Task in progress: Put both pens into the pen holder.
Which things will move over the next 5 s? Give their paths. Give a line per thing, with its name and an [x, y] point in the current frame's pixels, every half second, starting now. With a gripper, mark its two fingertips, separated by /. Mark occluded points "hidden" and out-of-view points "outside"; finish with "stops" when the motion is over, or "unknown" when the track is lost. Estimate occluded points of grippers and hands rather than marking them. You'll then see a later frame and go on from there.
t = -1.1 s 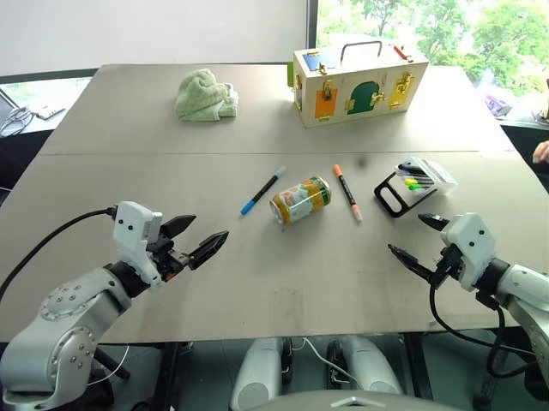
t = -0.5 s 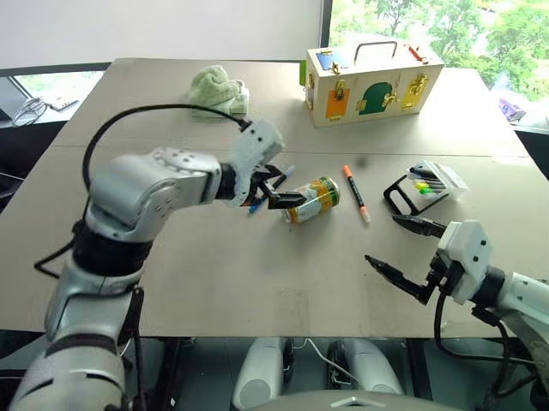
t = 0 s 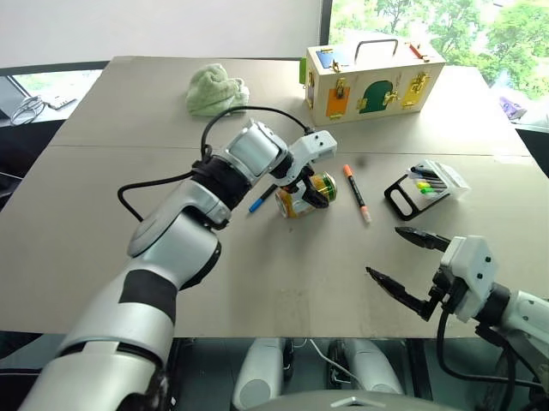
orange drink can: [306, 195] [304, 192] [170, 195] [134, 205] [143, 206] [152, 206] [161, 207] [159, 208] [152, 213] [151, 212] [157, 212]
black pen with orange cap: [357, 193] [353, 190] [347, 190] [351, 192] [351, 192] [350, 192] [348, 191] [347, 190] [345, 188] [342, 190] [357, 175]
black pen with blue cap: [271, 188] [268, 187] [263, 188] [267, 187] [267, 187] [267, 187] [265, 188] [262, 189] stops
left gripper: [302, 177]/[328, 205] [300, 175]/[323, 205] [175, 170]/[198, 190] [137, 183]/[162, 196] [159, 170]/[189, 184] [188, 153]/[219, 168] [263, 166]/[288, 186] [241, 187]/[266, 214] [233, 200]/[260, 236] [241, 199]/[268, 234] [253, 197]/[280, 233]
right gripper: [395, 228]/[365, 267] [400, 226]/[369, 265] [344, 184]/[319, 234] [312, 199]/[300, 254] [316, 198]/[303, 252] [320, 198]/[307, 249] [354, 188]/[328, 215] [355, 178]/[329, 186] [351, 177]/[334, 184] [344, 178]/[325, 190] [350, 161]/[342, 166]

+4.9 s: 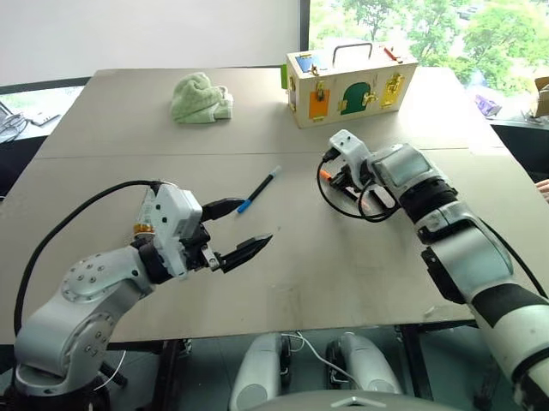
orange drink can: [157, 212] [159, 211] [160, 210] [162, 209] [165, 208] [175, 205] [175, 206] [167, 207] stops
black pen with orange cap: [346, 191] [401, 110] [405, 131] [407, 153] [432, 183] [437, 185] [438, 186] [431, 183] stops
black pen with blue cap: [259, 190] [262, 191] [262, 191] [264, 190] [267, 190] [273, 187] [277, 184] [309, 179] [361, 169] [414, 159] [439, 156]
left gripper: [246, 199]/[274, 235] [280, 187]/[304, 227] [283, 192]/[305, 230] [279, 195]/[300, 232] [253, 194]/[278, 224] [236, 188]/[260, 203] [257, 196]/[261, 202] [277, 202]/[281, 209] [267, 204]/[275, 216] [257, 206]/[269, 224] [258, 200]/[272, 221]
right gripper: [339, 179]/[330, 184] [396, 91]/[390, 96] [402, 109]/[393, 120] [407, 128]/[393, 144] [421, 148]/[387, 185] [398, 215]/[378, 257] [401, 220]/[376, 261] [381, 182]/[355, 219] [404, 152]/[386, 175] [427, 121]/[416, 131] [435, 112]/[427, 118]

